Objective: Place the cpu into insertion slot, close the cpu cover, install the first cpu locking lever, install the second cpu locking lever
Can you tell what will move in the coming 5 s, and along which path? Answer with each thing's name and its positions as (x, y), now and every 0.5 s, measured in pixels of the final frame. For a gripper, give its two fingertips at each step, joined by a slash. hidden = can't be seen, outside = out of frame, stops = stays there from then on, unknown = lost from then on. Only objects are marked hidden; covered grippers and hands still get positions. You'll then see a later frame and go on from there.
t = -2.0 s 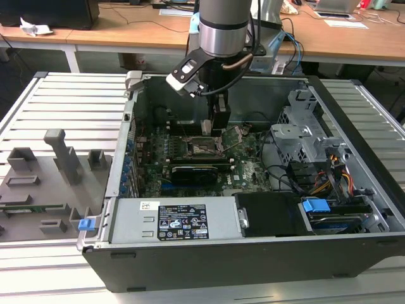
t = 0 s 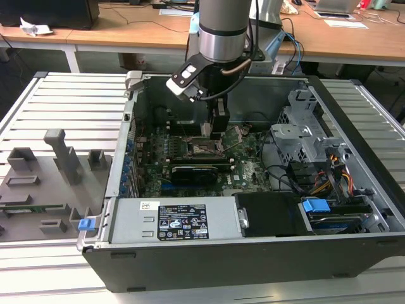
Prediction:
square silver CPU: (211, 129) (211, 130) (210, 131) (210, 132) (209, 132) (208, 135) (206, 138) (205, 138) (205, 140) (204, 142) (204, 144)
gripper: (215, 140)/(213, 126) (215, 141)/(213, 128) (215, 142)/(212, 129) (213, 143)/(211, 129) (213, 142)/(211, 129) (211, 145)/(209, 132) (209, 148)/(207, 134) (208, 148)/(206, 135) (207, 150)/(205, 137) (206, 152)/(204, 139) (206, 153)/(204, 140)

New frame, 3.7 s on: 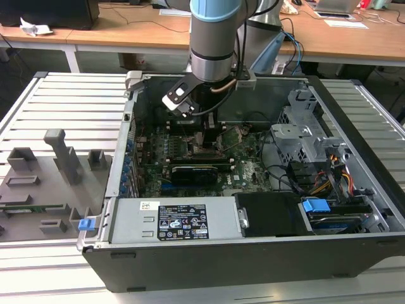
gripper: (207, 149)/(205, 136) (207, 150)/(205, 137) (206, 152)/(204, 139) (205, 154)/(204, 141) (205, 155)/(204, 142) (205, 156)/(204, 141) (205, 155)/(204, 140) (206, 153)/(204, 140) (205, 147)/(205, 145) stops

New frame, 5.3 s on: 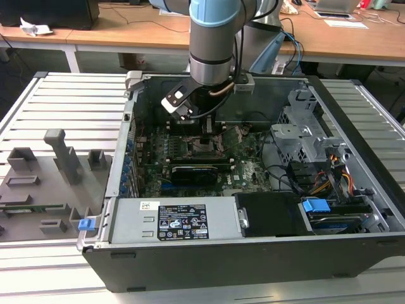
gripper: (205, 145)/(205, 144) (205, 144)/(205, 144) (205, 143)/(205, 143) (205, 142)/(205, 142) (206, 136)/(206, 136) (207, 130)/(207, 130) (207, 133)/(207, 133) (208, 134)/(208, 134) (213, 134)/(213, 134) (219, 134)/(219, 134) (226, 134)/(226, 134)

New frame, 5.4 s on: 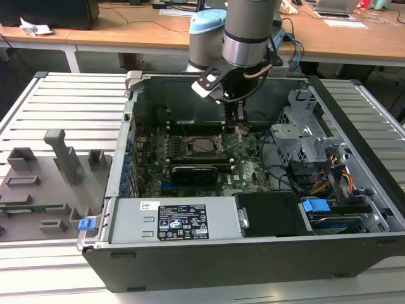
gripper: (230, 134)/(230, 134) (233, 134)/(233, 134) (234, 134)/(234, 134) (237, 133)/(237, 133) (241, 133)/(241, 133) (245, 133)/(245, 133) (248, 133)/(248, 133) (249, 134)/(248, 134) (248, 135)/(248, 134) (241, 135)/(241, 135) (237, 135)/(237, 135)

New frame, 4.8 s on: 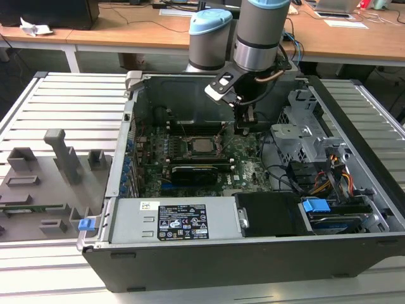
metal CPU socket cover: (225, 136) (224, 136) (222, 135) (220, 135) (218, 135) (216, 135) (212, 138) (207, 142) (203, 146) stops
gripper: (238, 135)/(238, 135) (236, 135)/(236, 135) (233, 135)/(233, 135) (230, 135)/(230, 135) (227, 136)/(227, 136) (225, 137)/(225, 137) (223, 137)/(223, 137) (221, 138)/(221, 138) (218, 138)/(218, 138) (215, 138)/(215, 138) (211, 138)/(211, 138)

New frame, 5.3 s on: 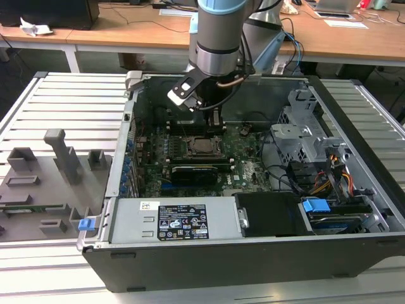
gripper: (209, 138)/(209, 138) (207, 138)/(207, 138) (204, 138)/(204, 138) (204, 136)/(204, 136) (205, 130)/(205, 130) stops

